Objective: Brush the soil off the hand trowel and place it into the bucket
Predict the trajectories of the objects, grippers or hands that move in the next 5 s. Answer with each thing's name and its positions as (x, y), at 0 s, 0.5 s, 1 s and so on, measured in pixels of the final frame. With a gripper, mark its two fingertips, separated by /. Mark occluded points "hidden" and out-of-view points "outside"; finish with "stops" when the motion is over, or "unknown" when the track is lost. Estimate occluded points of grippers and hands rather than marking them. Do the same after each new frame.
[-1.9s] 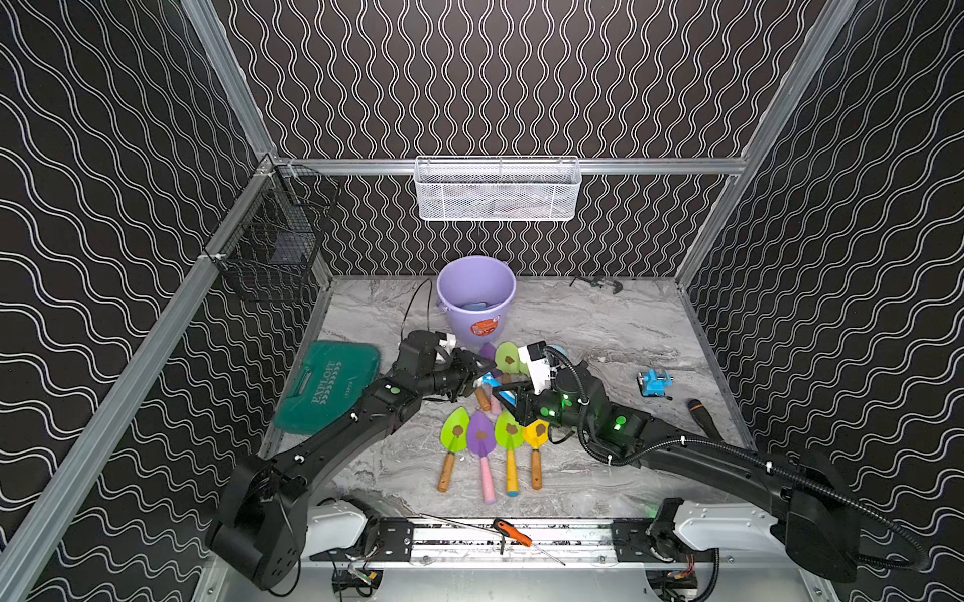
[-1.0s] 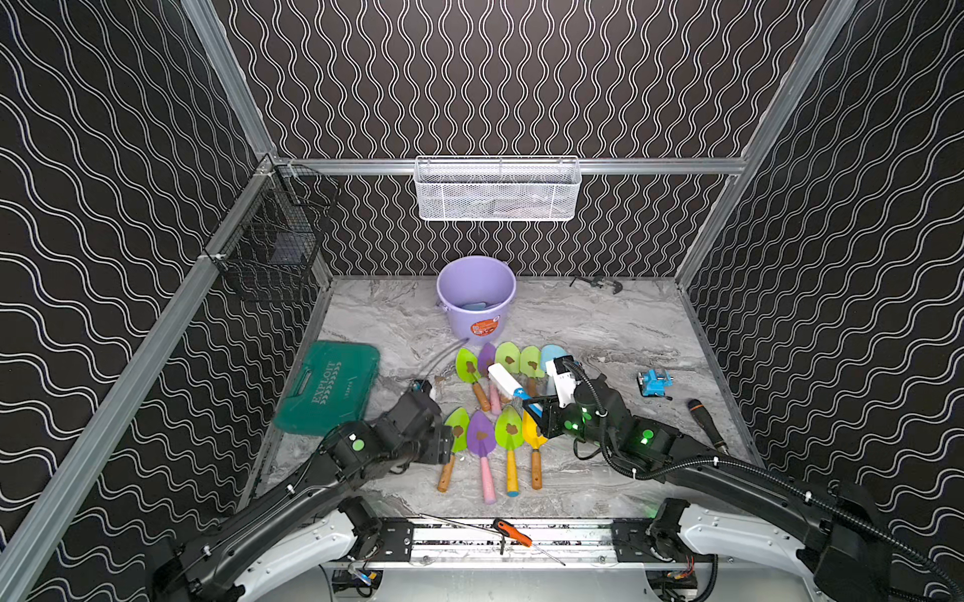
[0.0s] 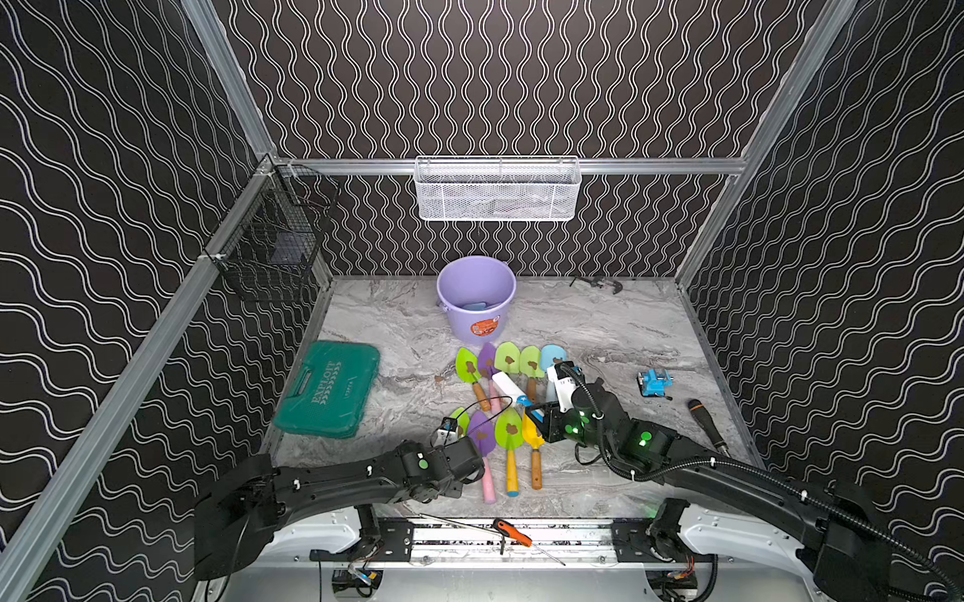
white and blue brush: (518, 397) (518, 399) (515, 395) (513, 388) (511, 382) (512, 384) (506, 388) (497, 399) (495, 403) (493, 403) (495, 383)
green trowel with wooden handle: (453, 448) (452, 448) (451, 440) (456, 422) (467, 406) (467, 406) (461, 408) (461, 405) (457, 408) (452, 411) (445, 410)
robot's left gripper: (436, 473)/(458, 477) (440, 468)/(455, 470) (441, 456)/(449, 457) (448, 429)/(456, 431) (457, 419)/(465, 422) (456, 421)/(464, 425) (450, 421)/(458, 425) (449, 419)/(457, 422) (449, 420)/(457, 424) (441, 426)/(449, 429) (426, 430)/(435, 432)
robot's right gripper: (526, 410)/(532, 409) (526, 412)/(532, 411) (523, 408)/(529, 407) (521, 398)/(527, 397) (519, 394)/(525, 392) (520, 395)/(526, 393) (513, 400)/(520, 398) (504, 406)/(511, 404) (508, 408)/(515, 405) (498, 409)/(504, 407) (501, 391)/(507, 389)

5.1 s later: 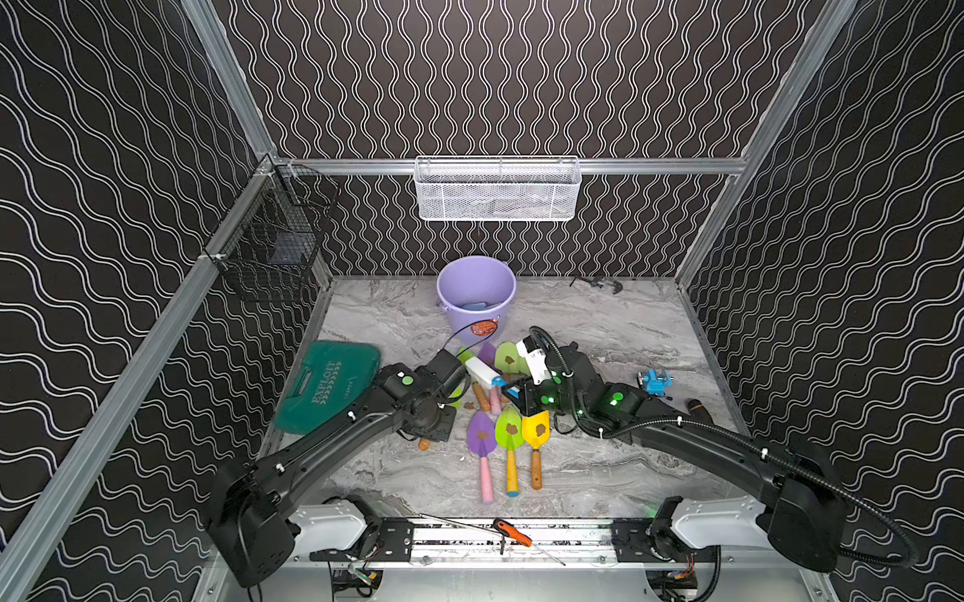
white and blue brush: (496, 381) (527, 384) (539, 391) (539, 382) (521, 367) (514, 361) (507, 362) (501, 367) (494, 380) (496, 383) (515, 387)
green trowel with wooden handle: (444, 409) (482, 396) (467, 378) (458, 370) (458, 369) (456, 366) (456, 366) (456, 362) (454, 350) (446, 348) (454, 317)
robot's left gripper: (430, 428)/(439, 430) (476, 412)/(484, 413) (464, 391)/(468, 387) (455, 381)/(457, 376) (455, 379)/(456, 374) (455, 373)/(456, 368) (455, 374)/(455, 369) (455, 372)/(455, 367) (453, 365)/(454, 360) (443, 372)/(447, 368) (448, 328)/(455, 326)
robot's right gripper: (503, 390)/(509, 388) (534, 395)/(540, 395) (546, 402)/(551, 403) (548, 391)/(551, 393) (533, 377)/(535, 379) (526, 371)/(527, 373) (520, 366)/(521, 368) (508, 381)/(510, 383) (505, 386)/(508, 388) (500, 391)/(504, 392) (523, 394)/(528, 395)

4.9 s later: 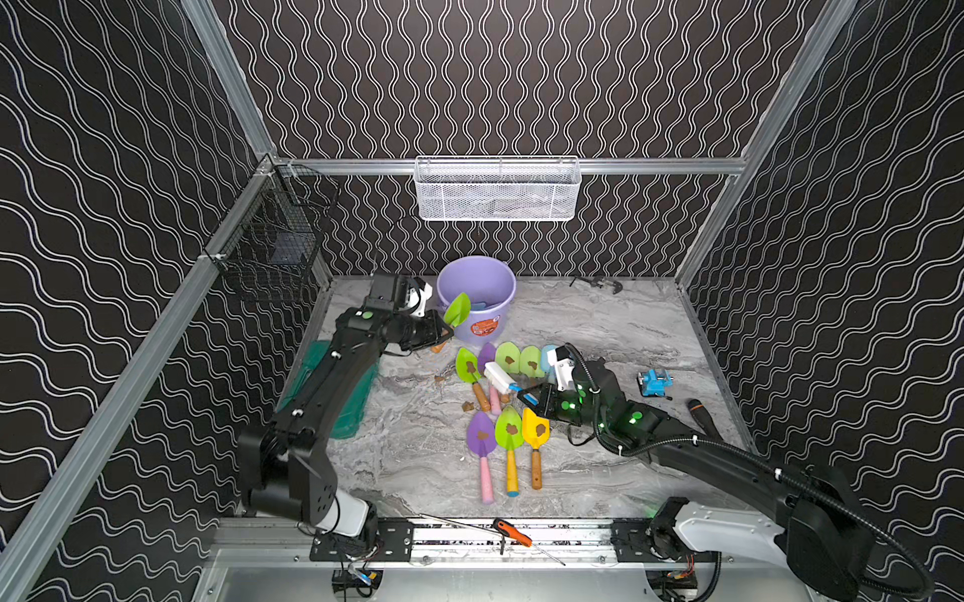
white and blue brush: (512, 387) (528, 385) (530, 385) (539, 389) (551, 393) (553, 396) (551, 393) stops
green trowel with wooden handle: (452, 321) (463, 304) (471, 298) stops
robot's left gripper: (446, 335)/(452, 333) (458, 315)/(465, 314) (448, 298)/(465, 298) (430, 327)/(454, 328) (434, 407)/(458, 411) (458, 394)/(479, 396) (466, 391)/(486, 393) (470, 393)/(485, 395) (467, 397)/(479, 399) (467, 394)/(475, 395) (441, 383)/(450, 385)
robot's right gripper: (519, 394)/(523, 395) (534, 394)/(539, 395) (535, 396)/(541, 397) (543, 394)/(549, 395) (558, 402)/(564, 403) (558, 406)/(564, 407) (556, 404)/(562, 405) stops

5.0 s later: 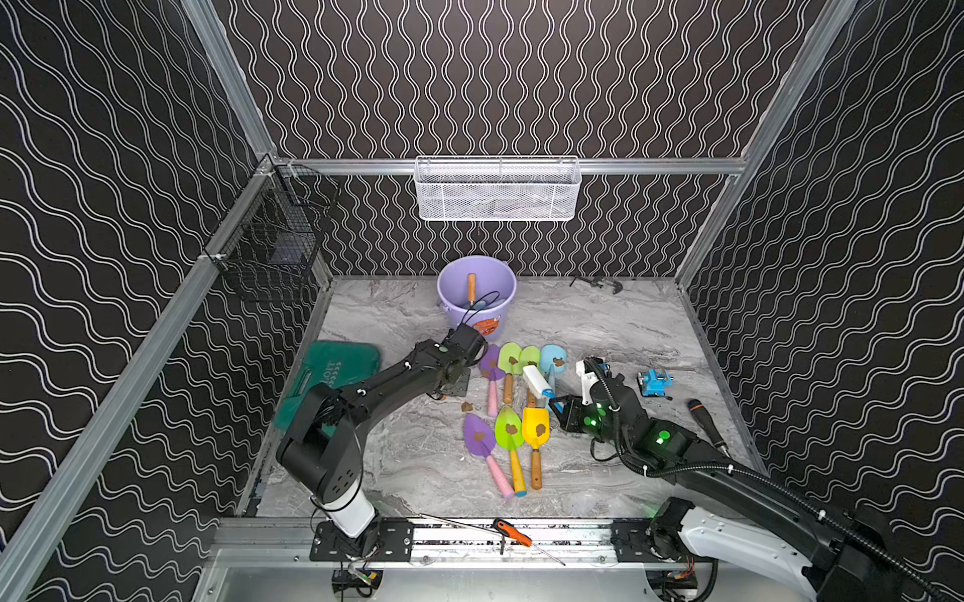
white and blue brush: (545, 391) (538, 388) (521, 388) (509, 396) (493, 403) (494, 396) (479, 406) (502, 381) (538, 372) (543, 382) (526, 373)
green trowel with wooden handle: hidden (457, 388) (455, 404) (455, 405) (456, 406) (455, 406) (450, 409) (449, 408) (474, 389) (473, 366) (474, 362)
robot's left gripper: (441, 383)/(449, 385) (438, 404)/(448, 407) (440, 421)/(450, 424) (441, 424)/(450, 427) (442, 425)/(452, 428) (440, 425)/(450, 428) (436, 427)/(446, 430) (435, 429)/(444, 432) (470, 414)/(478, 413) (474, 385)/(476, 380) (476, 374)/(475, 368)
robot's right gripper: (550, 402)/(556, 403) (546, 401)/(552, 401) (519, 406)/(525, 404) (514, 406)/(521, 404) (508, 408)/(514, 406) (500, 406)/(507, 404) (487, 415)/(493, 412) (509, 391)/(515, 390) (546, 378)/(552, 379) (550, 395)/(553, 397) (536, 377)/(538, 378)

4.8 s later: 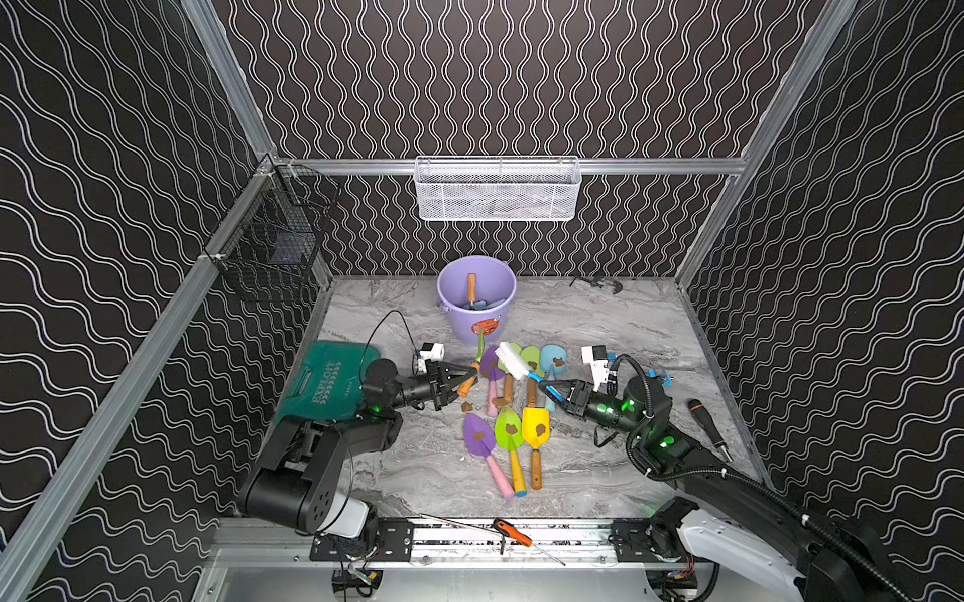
white and blue brush: (530, 375) (520, 371) (514, 365) (518, 357) (511, 366) (512, 356) (511, 363) (509, 373) (514, 358) (520, 343) (498, 363)
green trowel with wooden handle: (474, 363) (474, 361) (473, 360) (473, 360) (473, 359) (473, 358) (474, 358) (473, 359) (468, 362) (463, 365) (459, 374)
robot's left gripper: (476, 378)/(476, 372) (475, 371)/(474, 365) (475, 373)/(474, 366) (476, 374)/(475, 368) (476, 375)/(475, 369) (475, 373)/(475, 367) (475, 375)/(475, 369) (476, 374)/(476, 369) (476, 373)/(476, 367) (462, 378)/(471, 378) (443, 396)/(452, 399)
robot's right gripper: (540, 384)/(541, 386) (530, 365)/(532, 366) (520, 384)/(522, 386) (525, 355)/(527, 357) (521, 380)/(524, 382) (515, 375)/(518, 378) (519, 364)/(522, 366) (518, 384)/(521, 386) (517, 371)/(520, 373) (537, 348)/(541, 349) (501, 373)/(506, 372)

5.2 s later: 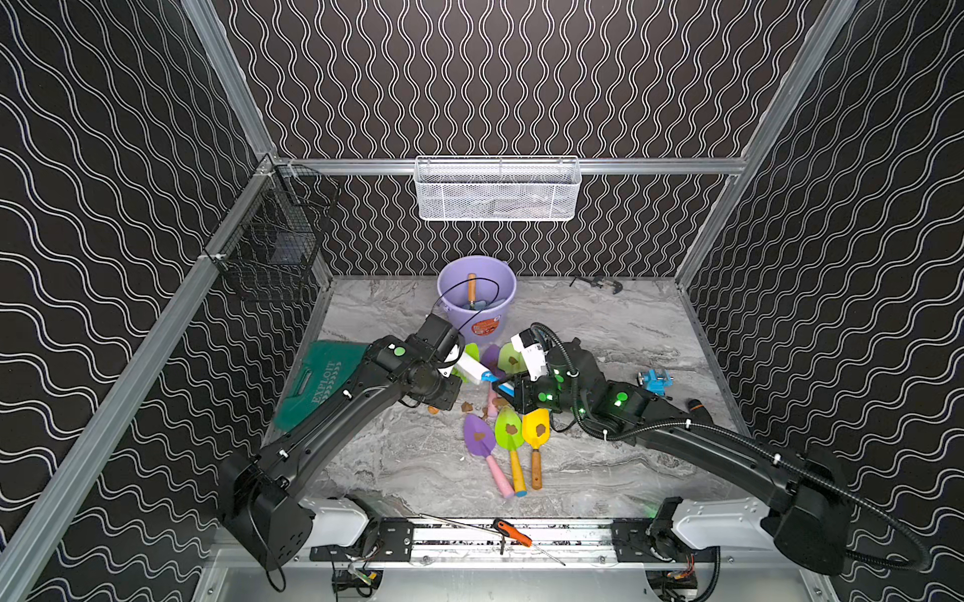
white and blue brush: (485, 376) (515, 357) (554, 343) (563, 351) (563, 358) (553, 393) (551, 414) (557, 420) stops
green trowel with wooden handle: (456, 379) (458, 378) (462, 303) (473, 295) hidden (470, 306) stops
robot's left gripper: (443, 395)/(452, 398) (446, 394)/(455, 397) (451, 323)/(460, 325) (455, 294)/(468, 297) (448, 315)/(468, 321) (463, 442)/(484, 449) (468, 480)/(491, 486) (468, 487)/(494, 492) (473, 482)/(500, 486) (480, 462)/(506, 465) (473, 475)/(496, 479)
robot's right gripper: (493, 385)/(499, 383) (518, 364)/(524, 364) (556, 354)/(563, 355) (567, 363)/(573, 364) (568, 371)/(574, 372) (558, 404)/(564, 404) (558, 427)/(565, 427) stops

